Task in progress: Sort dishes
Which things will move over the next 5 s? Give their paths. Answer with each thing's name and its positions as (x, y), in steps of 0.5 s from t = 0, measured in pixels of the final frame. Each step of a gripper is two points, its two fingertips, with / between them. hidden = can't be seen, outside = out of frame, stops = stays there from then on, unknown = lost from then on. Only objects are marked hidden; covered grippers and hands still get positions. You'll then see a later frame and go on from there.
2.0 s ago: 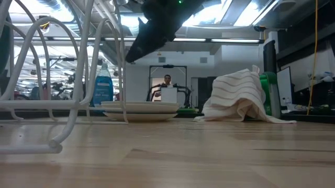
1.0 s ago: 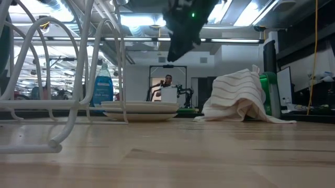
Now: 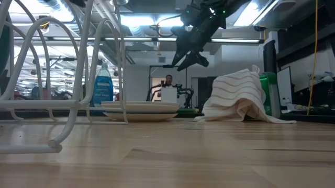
white plate with logo: (140, 105) (140, 105) (140, 105) (140, 105) (140, 105) (140, 105) (142, 105) (145, 106) (149, 107) stops
white plate: (140, 109) (140, 109) (140, 109) (140, 109) (140, 109) (140, 109) (142, 109) (146, 109) (149, 110) stops
cream plate: (140, 117) (140, 117) (140, 117) (140, 117) (140, 117) (140, 117) (142, 117) (145, 117) stops
robot's left gripper: (88, 11)/(90, 6) (114, 51)/(116, 48) (122, 85)/(121, 84) (118, 98)/(114, 97) (116, 97)/(109, 96) (115, 102)/(107, 102) (122, 106)/(114, 107) (130, 105)/(124, 106) (131, 106)/(125, 108) (128, 113)/(122, 115) (122, 113)/(116, 114)
robot's right gripper: (173, 65)/(178, 71) (174, 79)/(180, 84) (173, 93)/(179, 97) (173, 94)/(180, 98) (173, 94)/(180, 98) (173, 95)/(180, 98) (173, 95)/(180, 98) (177, 97)/(183, 100) (177, 110)/(184, 112) stops

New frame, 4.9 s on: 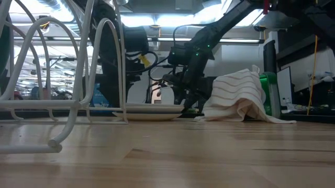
white plate with logo: (150, 107) (148, 107) (147, 107) (149, 107) (151, 106) (155, 105) (156, 105) (157, 105) (157, 105) (157, 106) (154, 106)
robot's left gripper: (123, 113)/(117, 114) (123, 105)/(117, 107) (126, 105)/(120, 106) (127, 105)/(122, 106) (130, 113)/(125, 115) (133, 118)/(128, 120) (133, 118)/(128, 120) (132, 118)/(127, 120) (131, 118)/(126, 121) (132, 118)/(127, 120) (129, 111)/(124, 114)
robot's right gripper: (176, 111)/(183, 113) (176, 111)/(182, 113) (174, 110)/(180, 112) (174, 110)/(180, 112) (175, 109)/(181, 112) (176, 103)/(182, 106) (181, 105)/(187, 106) (183, 105)/(189, 106) (178, 99)/(184, 101) (174, 97)/(181, 100) (176, 99)/(183, 101)

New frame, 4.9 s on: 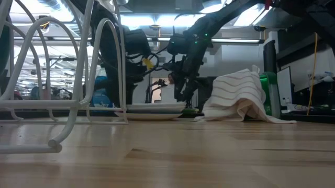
white plate with logo: (154, 106) (152, 105) (150, 104) (148, 103) (147, 101) (147, 98) stops
robot's left gripper: (131, 113)/(126, 115) (125, 110)/(119, 112) (124, 110)/(120, 112) (124, 108)/(121, 109) (127, 97)/(126, 97) stops
robot's right gripper: (176, 98)/(183, 101) (177, 99)/(183, 101) (177, 99)/(183, 101) (177, 99)/(183, 101) (173, 98)/(178, 100) (168, 97)/(173, 99) (161, 95)/(164, 95) (165, 84)/(168, 85) (161, 83)/(162, 82) (175, 88)/(174, 87) (197, 79)/(197, 79)

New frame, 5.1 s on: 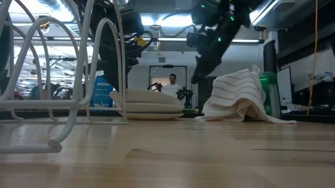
white plate with logo: (145, 98) (146, 98) (147, 97) (149, 95) (152, 94) (155, 94) (157, 93) (159, 89) (161, 88) (161, 88) (154, 86)
white plate: (149, 108) (149, 108) (149, 108) (150, 108) (150, 108) (153, 109) (156, 109) stops
robot's left gripper: (126, 98)/(125, 98) (127, 98)/(126, 98) (129, 96)/(129, 96) (133, 94)/(132, 95) (135, 93)/(135, 93) (139, 91)/(138, 91) (140, 90)/(139, 91) (142, 89)/(136, 92) (140, 90)/(139, 91) (140, 90)/(140, 90) (142, 84)/(141, 84)
robot's right gripper: (191, 83)/(193, 83) (168, 78)/(169, 77) (168, 88)/(168, 87) (169, 90)/(169, 88) (173, 95)/(173, 93) (175, 96)/(174, 95) (173, 95)/(173, 94) (159, 76)/(159, 75) (159, 75)/(159, 75) (160, 76)/(160, 75) (164, 67)/(165, 65)

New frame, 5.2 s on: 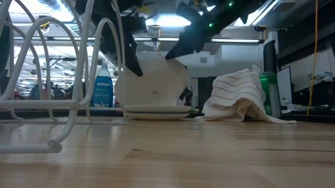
white plate with logo: (151, 85) (143, 66) (127, 50) (107, 37) (94, 28) (88, 22) (86, 21) (82, 21) (68, 25) (40, 40) (29, 53)
white wire dish rack: (55, 76) (55, 76) (55, 76) (55, 76) (55, 76) (55, 76) (55, 76) (55, 76) (52, 76) (34, 73) (25, 72)
robot's left gripper: (142, 77)/(142, 77) (141, 55)/(141, 55) (128, 20)/(128, 20) (104, 5)/(104, 5) outside outside outside outside outside outside outside
robot's right gripper: (166, 59)/(168, 57) (176, 51)/(177, 49) (178, 53)/(180, 51) (180, 56)/(181, 53) (180, 55)/(181, 54) (177, 54)/(178, 53) (160, 35)/(158, 39) (156, 42)/(154, 46) (156, 42)/(154, 46) (156, 40)/(154, 44) (155, 32)/(152, 36)

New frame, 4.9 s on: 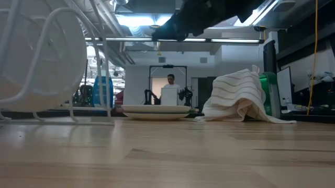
white plate with logo: (31, 52) (14, 60) (11, 58) (8, 56) (5, 55) stops
white wire dish rack: (26, 72) (18, 72) stops
robot's left gripper: outside outside outside outside outside (77, 1)/outside (88, 13)/(90, 6) (88, 13)/(90, 6) (88, 14)/(89, 7) (86, 16)/(88, 9) (86, 19)/(87, 13)
robot's right gripper: (155, 32)/(152, 37) (155, 31)/(152, 35) (155, 31)/(152, 36) (155, 31)/(152, 36) (154, 36)/(152, 39) (165, 63)/(166, 62) (171, 98)/(171, 95) (167, 108)/(167, 104) (168, 108)/(168, 104) (166, 117)/(167, 111) (164, 116)/(164, 113)

